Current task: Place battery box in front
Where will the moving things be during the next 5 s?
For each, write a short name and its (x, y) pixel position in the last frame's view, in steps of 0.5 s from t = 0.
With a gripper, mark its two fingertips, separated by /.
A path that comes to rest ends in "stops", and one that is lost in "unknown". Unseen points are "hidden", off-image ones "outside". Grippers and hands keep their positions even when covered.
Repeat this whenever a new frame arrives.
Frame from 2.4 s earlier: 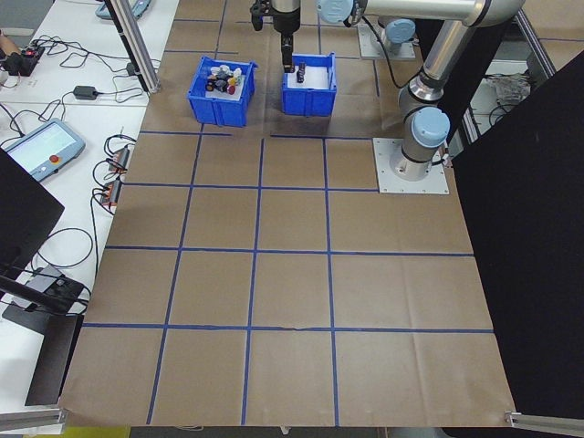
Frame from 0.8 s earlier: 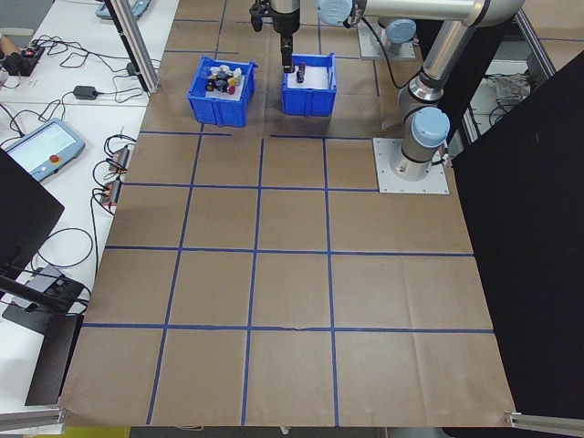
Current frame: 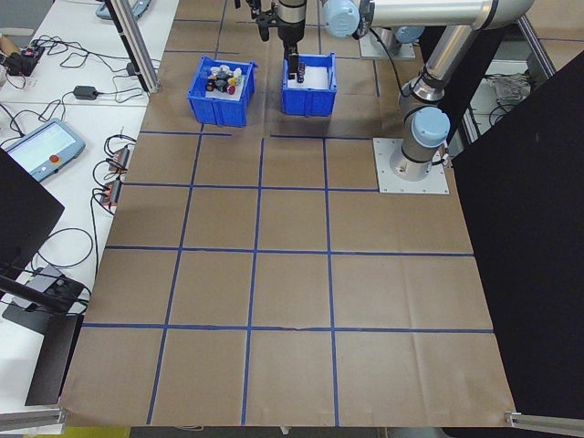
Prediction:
blue bin with batteries: (308, 85) (308, 85) (308, 85) (308, 85) (308, 85) (308, 85) (308, 85) (308, 85) (306, 84) (293, 83) (264, 89)
blue bin with colorful buttons: (222, 91) (222, 91) (222, 91) (221, 88) (217, 75) (214, 62) (214, 47) (232, 22) (250, 2) (269, 4) (271, 5)
right gripper: (293, 79)/(291, 70) (318, 84)/(306, 70) (341, 84)/(321, 71) (356, 80)/(331, 76) (353, 81)/(329, 77) (350, 82)/(327, 78) (347, 83)/(325, 79) (342, 82)/(328, 79) (336, 80)/(328, 78) (324, 76)/(317, 74) (295, 83)/(289, 82)
left gripper: (238, 8)/(255, 18) (235, 34)/(256, 42) (235, 60)/(259, 67) (239, 79)/(262, 84) (236, 65)/(253, 69) (233, 50)/(244, 53) (230, 38)/(237, 40) outside outside outside outside

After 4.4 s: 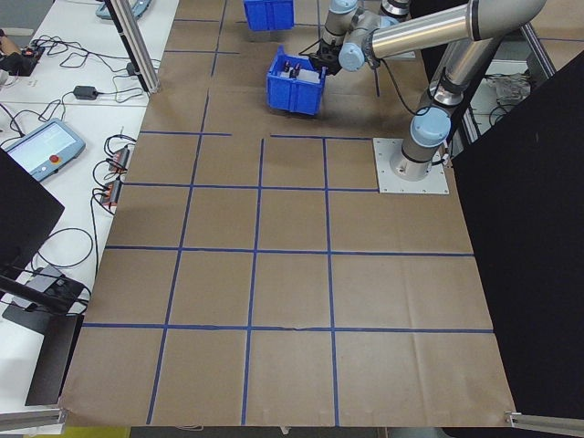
blue bin with batteries: (297, 82) (268, 89) (244, 90) (233, 83) (223, 76) (226, 82) stops
blue bin with colorful buttons: (268, 4) (270, 5) (273, 6) (275, 7) (277, 9) (280, 13) (287, 24) (293, 36) (299, 47) (304, 57) (308, 65)
right gripper: (328, 75)/(320, 73) (299, 82)/(292, 81) (275, 85)/(268, 84) (262, 77)/(255, 76) (250, 70)/(244, 68) (255, 66)/(246, 64) (265, 70)/(252, 63) (276, 74)/(258, 62) (277, 77)/(262, 64) (270, 78)/(263, 68) (265, 79)/(264, 70)
left gripper: outside outside outside outside outside outside outside (317, 32)/(323, 33) (319, 36)/(326, 37) (325, 45)/(331, 46) (328, 52)/(335, 53)

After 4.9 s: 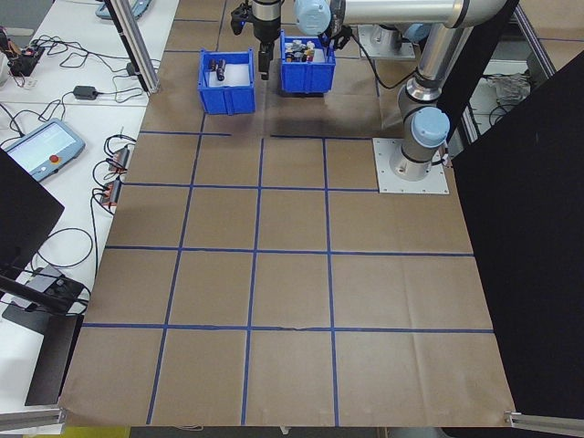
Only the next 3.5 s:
left gripper: (328, 51)/(335, 52) (328, 55)/(335, 55) (328, 58)/(335, 59) (326, 55)/(334, 55) (324, 44)/(333, 46) (321, 33)/(332, 36) outside outside

